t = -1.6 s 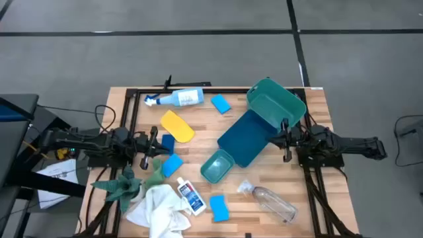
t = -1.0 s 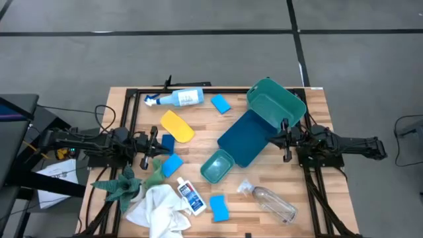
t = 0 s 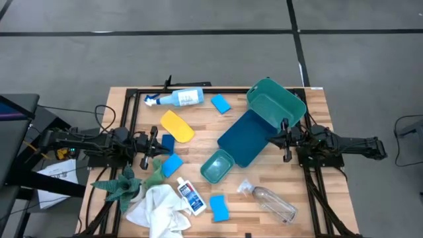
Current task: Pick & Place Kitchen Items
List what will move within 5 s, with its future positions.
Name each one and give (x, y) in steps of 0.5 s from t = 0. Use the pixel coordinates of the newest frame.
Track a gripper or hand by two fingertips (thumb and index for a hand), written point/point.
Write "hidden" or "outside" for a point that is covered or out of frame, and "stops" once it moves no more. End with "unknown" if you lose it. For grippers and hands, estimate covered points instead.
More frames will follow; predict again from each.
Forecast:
robot's left gripper: (170, 151)/(170, 151) (168, 147)/(168, 148) (131, 124)/(130, 125) (120, 114)/(119, 115) (127, 82)/(127, 84) (131, 67)/(132, 72) (155, 71)/(161, 84) (161, 62)/(169, 77) (176, 90)/(183, 102) (176, 126)/(184, 135) (167, 141)/(176, 151)
robot's right gripper: (265, 138)/(265, 138) (265, 138)/(265, 138) (265, 138)/(265, 138) (267, 136)/(267, 136) (309, 110)/(309, 110) (327, 98)/(327, 98) (326, 87)/(321, 79) (341, 76)/(336, 64) stops

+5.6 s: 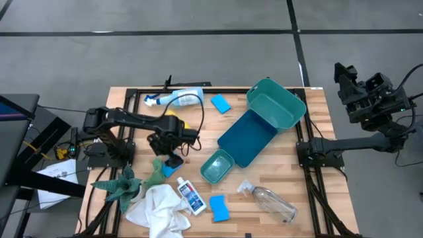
green cloth: (155, 176) (155, 176) (155, 176) (155, 177) (155, 178) (155, 177) (160, 167) (175, 155) (190, 149) (199, 145) (210, 136)
robot's left gripper: (156, 157)/(165, 168) (150, 171)/(159, 181) (153, 172)/(162, 183) (154, 172)/(161, 181) (157, 176)/(158, 177) (155, 176)/(155, 176) (156, 169)/(156, 169) (174, 159)/(174, 159) (185, 152)/(186, 152) (198, 139)/(198, 139) (213, 124)/(213, 124)
robot's right gripper: (341, 76)/(336, 65) (337, 77)/(333, 66) (336, 78)/(331, 67) (336, 78)/(331, 67) (336, 78)/(331, 67) (336, 78)/(331, 66) (335, 77)/(331, 66) (334, 75)/(330, 65) (300, 85)/(298, 74) (284, 91)/(282, 80) (287, 90)/(284, 78)

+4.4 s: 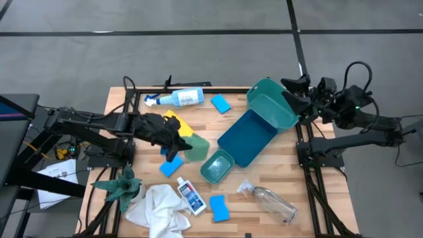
green cloth: (196, 147) (207, 139) (218, 130) (222, 127) (222, 127) (222, 128) stops
robot's left gripper: (193, 146)/(193, 146) (210, 122)/(210, 122) (214, 124)/(214, 124) (214, 124)/(214, 124) (214, 124)/(214, 124) (214, 125)/(214, 125) (214, 124)/(214, 124) (214, 124)/(214, 124) (214, 124)/(214, 124) (214, 124)/(214, 127) (206, 145)/(202, 152)
robot's right gripper: (283, 91)/(281, 80) (287, 90)/(284, 78) (283, 91)/(280, 80) (248, 104)/(247, 91) (221, 118)/(219, 105) (216, 129)/(213, 117) (216, 130)/(214, 118) (216, 125)/(215, 120) stops

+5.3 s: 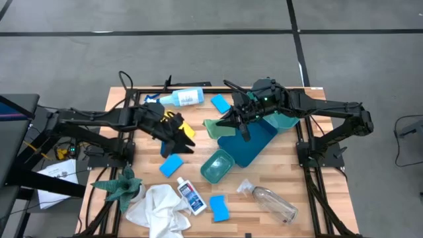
green cloth: (219, 128) (219, 128) (221, 128) (241, 124) (270, 110) (284, 102) (283, 100) (285, 105) (287, 112) (286, 116) (285, 117)
robot's left gripper: (195, 145)/(194, 151) (185, 136)/(184, 138) (184, 134)/(184, 134) (184, 131)/(184, 131) (187, 129)/(187, 129) (190, 128)/(190, 128) (193, 129)/(193, 129) (193, 129)/(193, 129) (193, 120)/(193, 120) stops
robot's right gripper: (216, 124)/(216, 124) (216, 124)/(216, 124) (216, 123)/(216, 123) (239, 123)/(239, 123) (272, 104)/(272, 104) (283, 94)/(283, 94) (276, 92)/(276, 92) (279, 104)/(279, 104) (285, 108)/(285, 108) stops

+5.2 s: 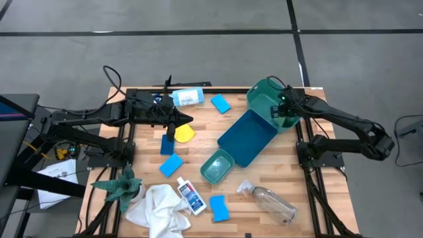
human hand: outside outside outside outside outside outside (336, 83)/(341, 91) (317, 19)/(322, 23) outside outside outside
robot's left gripper: (193, 119)/(193, 119) (193, 119)/(193, 119) (193, 119)/(193, 119) (193, 119)/(193, 119) (193, 117)/(193, 117) (192, 114)/(192, 114) (190, 121)/(192, 124) (179, 124)/(187, 131) (177, 127)/(185, 133) (173, 131)/(181, 137) (176, 133)/(183, 137)
robot's right gripper: (281, 109)/(285, 109) (281, 104)/(289, 104) (282, 97)/(288, 97) (268, 113)/(268, 109) stops

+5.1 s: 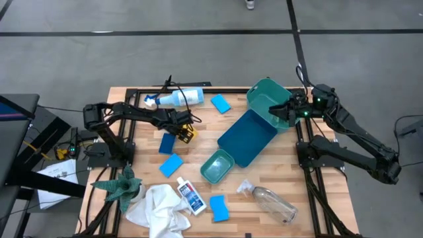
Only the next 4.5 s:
yellow cloth: (183, 130) (185, 128) (189, 125) (199, 123) (204, 125) (213, 128) (217, 131) (217, 133) (216, 131) (212, 130)
robot's left gripper: (177, 132)/(183, 136) (182, 134)/(183, 134) (185, 129)/(186, 129) (195, 125)/(195, 125) (198, 128)/(198, 128) (206, 132)/(206, 132) (211, 133)/(211, 133) (212, 137)/(212, 137) (212, 130)/(212, 130) (205, 123)/(206, 123)
robot's right gripper: (268, 111)/(268, 108) (268, 110)/(269, 107) (268, 110)/(269, 107) (268, 108)/(268, 105) (261, 108)/(261, 105) (245, 105)/(244, 102) (220, 110)/(219, 106) (207, 130)/(206, 123) (208, 133)/(208, 126) (208, 133)/(208, 127)

